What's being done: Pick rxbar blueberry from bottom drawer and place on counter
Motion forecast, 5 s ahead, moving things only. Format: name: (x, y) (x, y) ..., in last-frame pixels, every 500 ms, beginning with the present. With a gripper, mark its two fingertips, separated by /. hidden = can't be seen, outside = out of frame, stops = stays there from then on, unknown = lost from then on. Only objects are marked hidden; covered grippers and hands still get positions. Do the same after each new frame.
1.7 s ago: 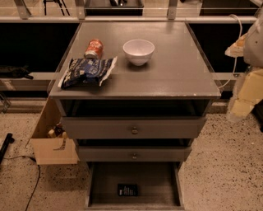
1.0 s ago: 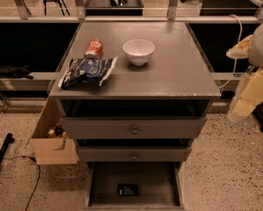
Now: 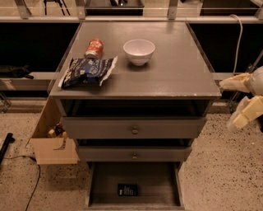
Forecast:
robot gripper: (220, 84)/(231, 128) (225, 94)/(230, 140) (231, 103)/(230, 152) (224, 119)/(214, 169) (219, 127)/(208, 174) (211, 140)/(199, 183) (210, 152)/(194, 192) (209, 157)/(188, 192) (204, 157)/(178, 181) (205, 158)/(173, 172) (204, 159)/(173, 174)

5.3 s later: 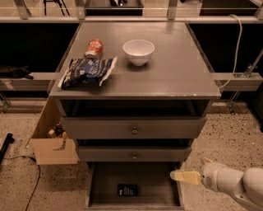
robot gripper: (202, 159)/(171, 175) (193, 156)/(166, 177) (190, 156)/(164, 177) (184, 155)/(161, 179) (179, 157)/(157, 181) (175, 160)/(152, 185) (171, 164)/(147, 188) (168, 165)/(144, 190) (166, 167)/(141, 191) (161, 162)/(140, 189) (160, 161)/(141, 188)

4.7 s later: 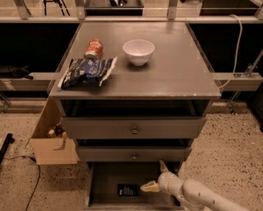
robot gripper: (160, 161)/(141, 188) (160, 161)/(142, 188) (160, 166)/(142, 193) (159, 170)/(141, 198) (157, 169)/(140, 197) (152, 169)/(137, 197) (148, 170)/(135, 200) (147, 168)/(135, 198) (145, 166)/(133, 196) (144, 168)/(130, 196) (143, 171)/(129, 198)

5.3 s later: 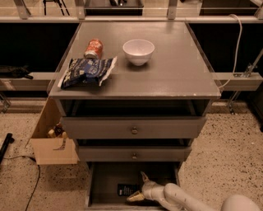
dark blue rxbar blueberry bar: (127, 190) (127, 190) (127, 190) (127, 190) (127, 190) (128, 189) (129, 184) (130, 183) (132, 180) (136, 177) (141, 177)
robot gripper: (141, 172)/(127, 200) (138, 172)/(125, 199) (136, 171)/(124, 199) (138, 172)/(125, 200) (140, 172)/(128, 200) (137, 175)/(128, 194) (134, 178)/(129, 189) (134, 178)/(129, 189) (136, 176)/(131, 185) (140, 173)/(135, 183) (145, 173)/(140, 183)

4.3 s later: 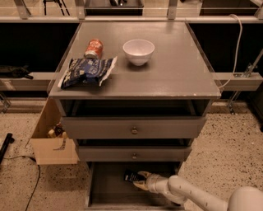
dark blue rxbar blueberry bar: (134, 177) (139, 177) (144, 177) (150, 176) (158, 173) (163, 172) (163, 173) (176, 171) (188, 172) (195, 172) (196, 166)
robot gripper: (138, 173)/(134, 183) (144, 173)/(138, 183) (149, 173)/(143, 184) (155, 172)/(149, 183) (163, 169)/(157, 180) (167, 168)/(162, 179) (167, 168)/(162, 180) (180, 165)/(176, 179) (195, 166)/(189, 182) (203, 167)/(196, 184) (204, 160)/(197, 178)

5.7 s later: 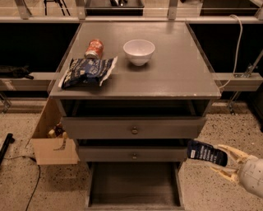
dark blue rxbar blueberry bar: (207, 153) (206, 149) (200, 132) (196, 116) (197, 120) (199, 113) (203, 104) (195, 102) (184, 93) (182, 89) (177, 76)
robot gripper: (216, 146)/(210, 166) (214, 141)/(208, 162) (207, 124)/(201, 144) (202, 107)/(197, 126) (203, 112)/(197, 131) (204, 104)/(200, 123) (208, 94)/(204, 114) (201, 92)/(197, 111) (187, 81)/(186, 101) (186, 78)/(184, 97) (184, 68)/(178, 87)

